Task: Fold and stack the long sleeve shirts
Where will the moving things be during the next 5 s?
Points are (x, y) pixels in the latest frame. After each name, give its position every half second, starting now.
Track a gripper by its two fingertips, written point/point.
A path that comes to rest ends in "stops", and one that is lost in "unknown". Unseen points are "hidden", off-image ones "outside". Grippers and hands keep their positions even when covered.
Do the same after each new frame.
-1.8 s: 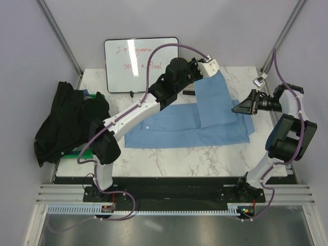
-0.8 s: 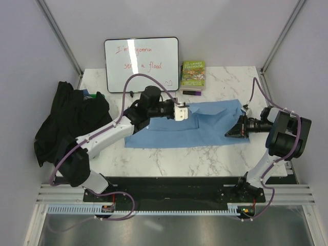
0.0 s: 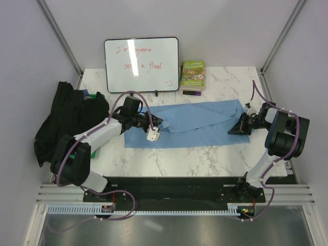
blue long sleeve shirt: (190, 125) (190, 125) (190, 125) (190, 125) (190, 125) (190, 125) (190, 125) (194, 123) (203, 117) (203, 118) (203, 140)
purple and black marker: (192, 93) (192, 93) (192, 93) (192, 93) (192, 93) (192, 93) (192, 93) (192, 93) (192, 93) (191, 94) (184, 100)
robot's left gripper: (163, 121)/(163, 121) (153, 119)/(151, 123) (153, 120)/(150, 130) (158, 128)/(156, 137) (156, 130)/(156, 130) (149, 126)/(149, 126) (147, 130)/(147, 137) (138, 111)/(143, 127) (152, 113)/(155, 128) (167, 127)/(166, 142) (183, 152)/(181, 168)
robot's right gripper: (229, 132)/(229, 132) (231, 133)/(231, 133) (230, 119)/(230, 119) (229, 122)/(229, 122) (229, 125)/(229, 125) (232, 127)/(232, 127) (227, 128)/(227, 128) (231, 126)/(231, 126) (245, 94)/(245, 94) (239, 112)/(239, 112) (235, 115)/(235, 115)

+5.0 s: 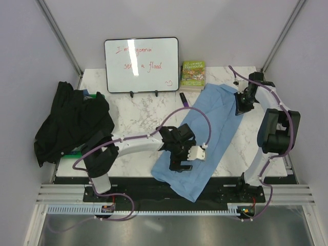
blue long sleeve shirt: (203, 140) (206, 134) (212, 125) (212, 125) (212, 125) (213, 125) (213, 125) (214, 123) (214, 119) (216, 112) (217, 107)
robot's left gripper: (183, 155)/(181, 171) (164, 129)/(167, 146) (167, 132)/(166, 150) (180, 133)/(175, 150) (179, 146)/(172, 161) (181, 151)/(174, 162) (184, 158)/(176, 166) (181, 158)/(181, 158) (183, 150)/(183, 150) (192, 127)/(192, 127) (200, 103)/(200, 103)
robot's right gripper: (236, 114)/(236, 114) (228, 114)/(228, 114) (235, 95)/(237, 94) (216, 125)/(220, 110) (226, 173)/(220, 164) (230, 177)/(223, 170) (225, 176)/(221, 172) (220, 168)/(220, 168) (224, 158)/(224, 158) (231, 147)/(231, 147) (233, 118)/(233, 118)

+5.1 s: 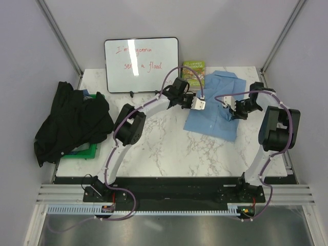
blue long sleeve shirt: (217, 106) (218, 105) (218, 104) (217, 105) (217, 106) (213, 127) (204, 144) (195, 136) (188, 132) stops
purple and black marker: hidden (184, 100) (184, 100) (184, 100) (184, 100) (184, 100) (184, 100) (177, 98) (162, 96) stops
robot's left gripper: (198, 105)/(198, 105) (201, 100)/(201, 100) (199, 94)/(198, 103) (204, 98)/(205, 106) (204, 124)/(204, 126) (195, 150)/(195, 152) (178, 165)/(179, 168) (161, 136)/(162, 139) (155, 138)/(156, 141) (163, 134)/(166, 137) (164, 134)/(168, 137)
robot's right gripper: (232, 118)/(232, 118) (237, 116)/(237, 116) (236, 122)/(238, 114) (242, 106)/(251, 98) (240, 102)/(248, 97) (241, 108)/(250, 104) (217, 129)/(222, 123) (202, 122)/(206, 116) (191, 116)/(195, 110) (201, 117)/(206, 112) (206, 135)/(213, 131)

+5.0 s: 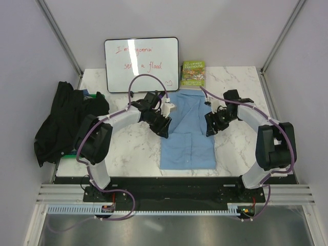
robot's left gripper: (164, 134)/(168, 137) (163, 134)/(168, 139) (159, 134)/(165, 138) (161, 136)/(165, 140) (166, 136)/(166, 136) (165, 133)/(165, 133) (160, 125)/(167, 131) (171, 132)/(178, 136) (180, 162)/(184, 164) (174, 161)/(181, 158) (177, 161)/(181, 164)
robot's right gripper: (206, 136)/(213, 131) (205, 139)/(210, 136) (206, 140)/(212, 137) (207, 140)/(213, 138) (210, 138)/(210, 138) (211, 136)/(211, 136) (212, 130)/(221, 127) (201, 132)/(209, 132) (192, 157)/(196, 164) (190, 158)/(198, 169) (189, 153)/(194, 158)

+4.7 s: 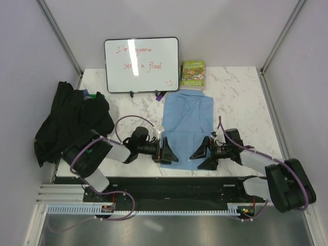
robot's left gripper: (172, 162)/(178, 160) (179, 165)/(185, 169) (179, 163)/(186, 164) (175, 144)/(181, 147) (168, 139)/(175, 139) (170, 134)/(176, 134) (165, 132)/(173, 132) (166, 129)/(171, 148) (178, 156)/(174, 172) (185, 158)/(182, 170) (179, 164)/(179, 164)
robot's right gripper: (190, 158)/(197, 167) (185, 156)/(192, 163) (187, 155)/(193, 163) (191, 140)/(197, 143) (193, 140)/(198, 146) (192, 129)/(197, 132) (191, 131)/(196, 134) (184, 126)/(190, 122) (181, 132)/(188, 131) stops

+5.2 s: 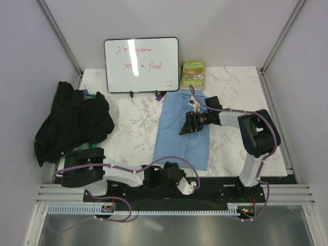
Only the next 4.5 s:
blue long sleeve shirt: (183, 130) (184, 135) (186, 144) (187, 140) (185, 139) (181, 156) (181, 156) (183, 153) (180, 148) (178, 147)
robot's left gripper: (177, 164)/(177, 164) (178, 167)/(178, 167) (179, 175)/(179, 175) (184, 138)/(184, 138) (185, 135)/(185, 135) (178, 155)/(178, 155) (180, 153)/(180, 153) (184, 137)/(184, 137) (183, 124)/(183, 124) (185, 121)/(185, 121)
robot's right gripper: (180, 134)/(186, 132) (181, 139)/(188, 137) (182, 125)/(190, 120) (185, 114)/(193, 110) (185, 116)/(190, 114) (185, 117)/(189, 115) (188, 127)/(190, 126) stops

